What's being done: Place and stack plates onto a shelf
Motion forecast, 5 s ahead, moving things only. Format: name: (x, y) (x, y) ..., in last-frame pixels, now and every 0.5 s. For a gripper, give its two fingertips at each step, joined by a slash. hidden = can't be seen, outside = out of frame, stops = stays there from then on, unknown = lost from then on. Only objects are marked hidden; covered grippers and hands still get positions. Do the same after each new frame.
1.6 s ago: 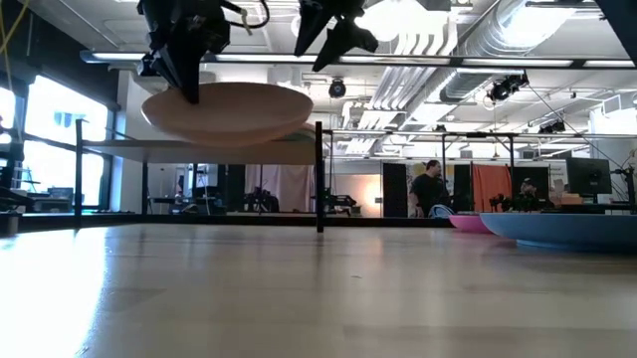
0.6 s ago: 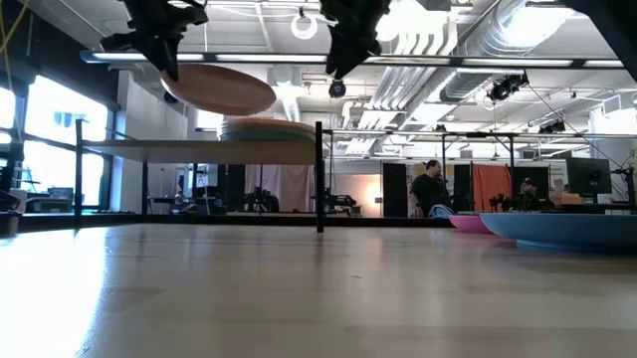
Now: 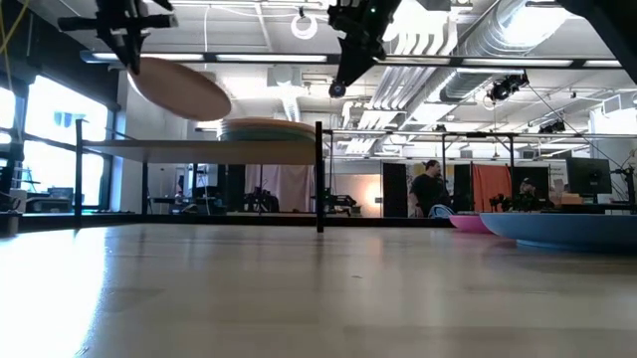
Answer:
peach plate: (179, 88) (178, 101) (177, 113) (174, 122) (169, 128) (163, 131) stops
robot's left gripper: (136, 73)/(137, 73) (128, 84)/(129, 84) (133, 102)/(134, 102) (125, 104)/(126, 104) (120, 104)/(127, 105) (130, 103)/(136, 103) (152, 83)/(157, 82) (187, 58)/(190, 55) (196, 44)/(199, 41) (202, 50)/(205, 46) (209, 49)/(212, 45)
robot's right gripper: (338, 83)/(344, 86) (337, 83)/(342, 87) (337, 83)/(343, 87) (340, 85)/(346, 89) (340, 85)/(346, 89) (364, 92)/(368, 97) (392, 125)/(399, 129) (445, 183)/(452, 180) (480, 213)/(485, 206) (501, 230)/(506, 222) (501, 235)/(505, 231)

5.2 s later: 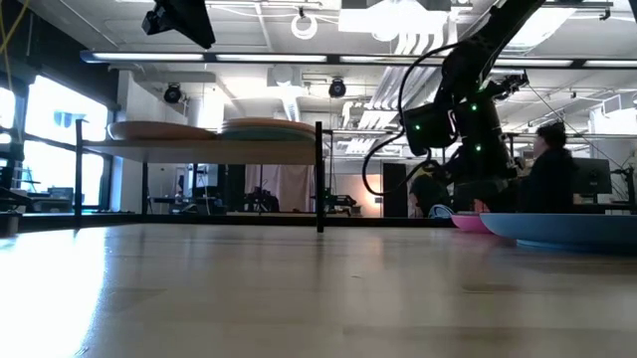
pink plate: (490, 223) (485, 181) (466, 131) (407, 80) (358, 49) (329, 62) (316, 67) (311, 64) stops
robot's left gripper: (209, 49)/(212, 45) (209, 51)/(212, 48) (209, 56)/(212, 53) (227, 49)/(231, 45) (229, 49)/(233, 45) (231, 67)/(240, 60) (256, 59)/(264, 51) (262, 70)/(269, 62) (266, 75)/(272, 69) (269, 72)/(269, 72) (268, 73)/(268, 72)
robot's right gripper: (508, 232)/(508, 232) (488, 186)/(488, 186) (447, 108)/(447, 108) (403, 31)/(403, 31) (364, 44)/(364, 44) (346, 67)/(346, 67) (344, 66)/(344, 66) (339, 60)/(339, 60) stops

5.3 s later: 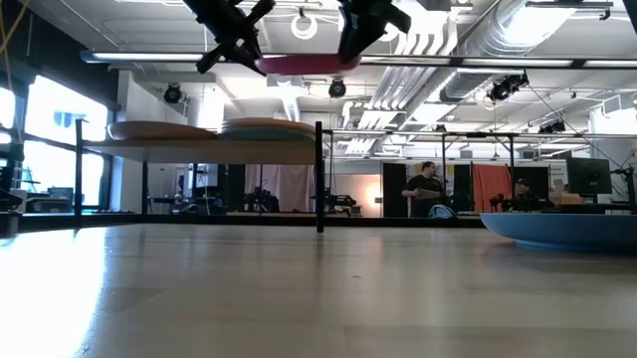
pink plate: (308, 64) (282, 74) (231, 79) (182, 83) (165, 96) (167, 108) (171, 111) (172, 112) (173, 115) (172, 118) (171, 120)
robot's left gripper: (267, 74)/(267, 74) (244, 82)/(244, 82) (187, 74)/(188, 74) (133, 66)/(134, 66) (123, 76)/(124, 76) (130, 90)/(131, 90) (130, 97)/(136, 98) (129, 100)/(139, 101) (124, 100)/(134, 101) (130, 111)/(140, 112) (125, 110)/(137, 112)
robot's right gripper: (343, 62)/(340, 60) (350, 64)/(345, 58) (350, 71)/(345, 67) (352, 74)/(347, 70) stops

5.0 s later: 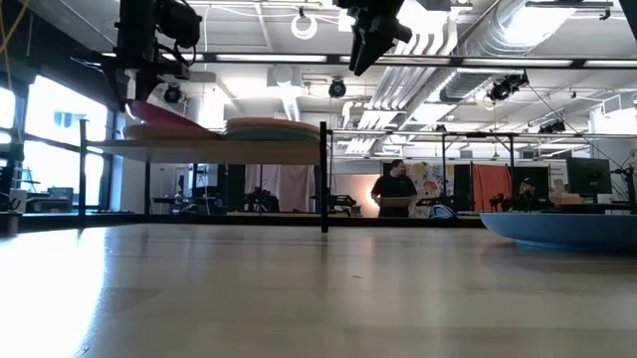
robot's left gripper: (125, 110)/(137, 112) (125, 103)/(138, 104) (128, 99)/(140, 99) (128, 98)/(141, 99) (136, 91)/(150, 90) (147, 90)/(160, 89) (150, 90)/(163, 88) (164, 112)/(176, 110) (161, 127)/(173, 125) (142, 126)/(155, 126) (151, 119)/(162, 119)
robot's right gripper: (354, 75)/(350, 71) (354, 75)/(350, 71) (354, 75)/(350, 71) (354, 75)/(350, 71) (351, 74)/(347, 71) (351, 74)/(347, 71) (351, 73)/(348, 71) (348, 72)/(348, 72) (354, 75)/(355, 76) (356, 76)/(358, 77) (366, 73)/(369, 76)

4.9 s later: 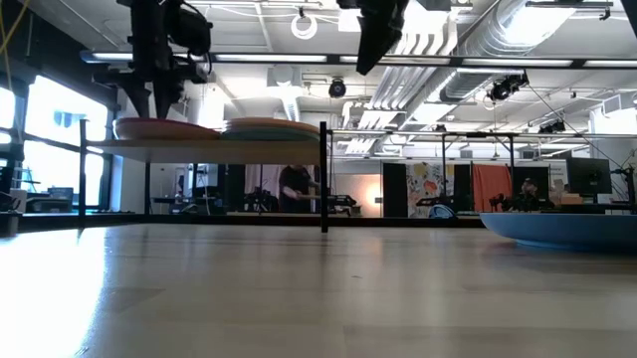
blue plate: (579, 231) (579, 231) (579, 231) (579, 231) (579, 231) (579, 231) (542, 209) (479, 172) (421, 122) (363, 71) (306, 21)
robot's left gripper: (148, 124)/(159, 124) (152, 81)/(159, 78) (144, 47)/(149, 42) (141, 38)/(145, 31) (144, 40)/(147, 33) (152, 52)/(155, 46) (155, 59)/(159, 54) (145, 55)/(146, 49) (161, 50)/(163, 43) stops
robot's right gripper: (357, 72)/(360, 74) (400, 78)/(407, 83) (449, 123)/(461, 126) (507, 185)/(519, 182) (524, 227)/(537, 222) (530, 232)/(536, 230) (535, 226)/(535, 226) (431, 126)/(431, 126) (358, 3)/(358, 3) outside outside

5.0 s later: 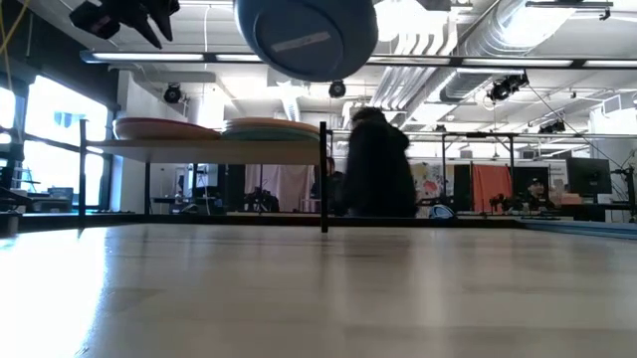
blue plate: (306, 21) (297, 40) (302, 47) (307, 49) (302, 42) (296, 42) (280, 53) (255, 65) (220, 75) (185, 89) (166, 99)
robot's left gripper: (160, 48)/(168, 43) (207, 43)/(214, 36) (226, 64)/(234, 58) (226, 66)/(234, 60) (226, 66)/(234, 60) (232, 66)/(232, 65) (226, 69)/(226, 69) (199, 80)/(199, 80) (171, 74)/(171, 74) (131, 82)/(131, 82) (113, 90)/(113, 90)
robot's right gripper: outside (346, 9)/(346, 9) (349, 12)/(349, 12) (355, 19)/(355, 19) (347, 16)/(347, 16) (346, 15)/(346, 15) (351, 17)/(342, 18) outside outside outside outside

